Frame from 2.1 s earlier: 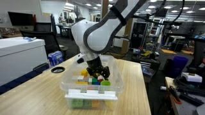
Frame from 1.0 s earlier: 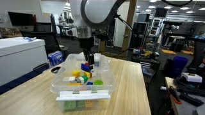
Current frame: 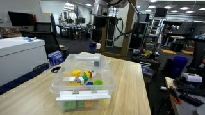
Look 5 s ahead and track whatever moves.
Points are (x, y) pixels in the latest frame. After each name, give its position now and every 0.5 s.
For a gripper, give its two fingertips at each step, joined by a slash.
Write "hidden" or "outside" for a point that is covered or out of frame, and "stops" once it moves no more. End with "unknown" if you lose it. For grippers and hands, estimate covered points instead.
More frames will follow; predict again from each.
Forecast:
blue, red and white block stack: (94, 46) (100, 43) (103, 44) (105, 44) (103, 44) (101, 46) (99, 49) (98, 50) (98, 52) stops
gripper: (97, 46)/(94, 47) (102, 44)/(98, 44) (107, 45)/(102, 43) (108, 45)/(102, 43) (107, 45)/(100, 43) (104, 47)/(97, 45) (102, 50)/(95, 48) (101, 52)/(93, 50) (102, 52)/(94, 51) (102, 50)/(92, 49) (97, 37)/(87, 38)

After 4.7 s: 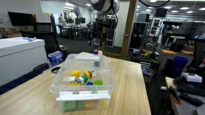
green cup: (98, 86) (98, 86) (98, 86) (98, 86) (98, 86) (98, 86) (97, 77) (96, 68) (94, 59) (94, 39) (99, 34)
gripper: (100, 47)/(90, 46) (93, 37)/(83, 39) (84, 58)/(74, 66) (87, 73)/(81, 83) (94, 75)/(93, 84) (97, 81)/(99, 89) (96, 81)/(97, 87) (94, 72)/(95, 78) (95, 57)/(94, 61) (95, 36)/(93, 37) (103, 33)/(98, 34)

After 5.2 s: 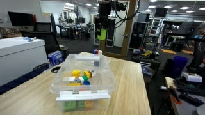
green cup: (102, 34) (102, 38) (102, 41) (100, 43) (98, 44) (97, 46) (97, 47) stops
gripper: (104, 35)/(100, 36) (105, 39)/(99, 39) (105, 42)/(99, 42) (102, 44)/(97, 44) (100, 45)/(94, 44) (101, 47)/(95, 47) (99, 48)/(93, 48) (101, 49)/(92, 50) (101, 48)/(92, 50) (99, 38)/(90, 43) (88, 40)/(79, 46)

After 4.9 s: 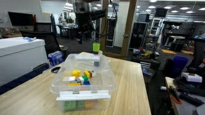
long yellow block: (102, 101) (102, 101) (102, 101) (103, 101) (104, 101) (105, 102) (105, 99) (102, 88) (100, 80) (102, 83) (103, 85)
gripper: (90, 39)/(81, 44) (83, 60)/(75, 70) (90, 73)/(87, 84) (100, 74)/(102, 83) (104, 78)/(110, 85) (101, 86)/(108, 95) (100, 89)/(105, 100) (98, 79)/(98, 85) (97, 75)/(97, 78) (100, 77)/(100, 85) (96, 73)/(95, 82)

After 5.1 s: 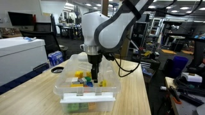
clear plastic bin: (88, 84) (88, 84) (88, 84) (90, 84) (91, 84) (90, 84) (89, 84) (84, 85) stops
long yellow block: (103, 85) (103, 85) (103, 85) (103, 85) (102, 84) (100, 82) (97, 80) (93, 80) (93, 80) (95, 80) (97, 80)
small blue block: (90, 85) (90, 85) (90, 85) (91, 85) (91, 85) (89, 85) (86, 85) (80, 85) (85, 85) (90, 85) (91, 84)
green, white and gray block stack: (85, 80) (85, 80) (85, 80) (85, 81) (85, 81) (84, 81) (83, 81) (80, 82) (80, 82) (82, 81) (83, 81)
gripper: (97, 72)/(96, 82) (100, 75)/(97, 84) (106, 79)/(104, 89) (106, 79)/(108, 89) (101, 78)/(103, 86) (96, 83)/(96, 84) (94, 85)/(94, 87) (89, 74)/(86, 83) (94, 68)/(86, 78) (103, 71)/(95, 80) (102, 71)/(93, 79)

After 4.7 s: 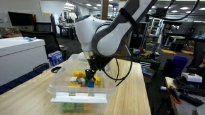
clear plastic bin: (83, 84) (83, 84) (82, 84) (81, 84) (81, 84) (81, 84) (80, 84) (78, 85) (76, 87) stops
long yellow block: (96, 80) (98, 81) (98, 81) (97, 82) (98, 81) (96, 80) (94, 80) (95, 81) (94, 83) (96, 85) (97, 85)
small blue block: (91, 84) (91, 84) (90, 85) (90, 85) (90, 85) (90, 84) (88, 84) (87, 85) (85, 88) (86, 90) (86, 90)
green, white and gray block stack: (83, 81) (83, 81) (83, 81) (83, 81) (83, 81) (83, 81) (81, 80) (80, 82) (78, 85) (80, 86) (80, 86)
gripper: (103, 71)/(95, 80) (102, 71)/(91, 79) (103, 72)/(92, 79) (103, 74)/(92, 82) (101, 75)/(92, 82) (95, 76)/(91, 78) (89, 75)/(87, 76) (95, 74)/(88, 80) (98, 77)/(88, 86) (100, 79)/(92, 87) (97, 80)/(94, 84)

